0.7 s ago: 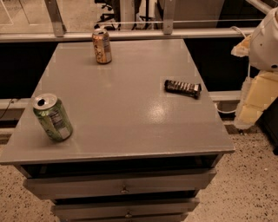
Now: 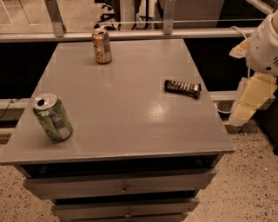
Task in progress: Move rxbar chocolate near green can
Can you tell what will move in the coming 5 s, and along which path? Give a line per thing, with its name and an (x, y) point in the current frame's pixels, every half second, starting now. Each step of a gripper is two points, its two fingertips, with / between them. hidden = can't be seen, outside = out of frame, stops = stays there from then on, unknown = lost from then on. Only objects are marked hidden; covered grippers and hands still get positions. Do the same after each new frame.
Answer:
black rxbar chocolate bar: (183, 88) (183, 88) (183, 88) (183, 88) (183, 88) (182, 87) (179, 84) (174, 80) (170, 79) (162, 79) (140, 85)
robot gripper with yellow fingers: (234, 123)/(231, 53) (220, 108)/(225, 53) (206, 94)/(218, 53) (196, 95)/(210, 59) (192, 96)/(206, 65) (190, 94)/(201, 71) (190, 88)/(195, 75) (189, 77)/(191, 70) (184, 71)/(184, 67) (172, 69)/(173, 65) (149, 73)/(149, 68)

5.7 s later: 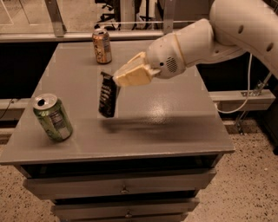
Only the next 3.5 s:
black rxbar chocolate bar: (109, 95) (96, 107) (86, 118) (76, 123) (72, 124) stops
green soda can: (53, 118) (53, 118) (53, 118) (41, 119) (36, 120) stops
robot gripper with yellow fingers: (116, 81)/(116, 76) (101, 93)/(101, 88) (90, 103)/(91, 98) (85, 108)/(86, 103) (84, 109)/(84, 105) (85, 111)/(87, 100) (101, 113)/(104, 83) (116, 113)/(120, 69)

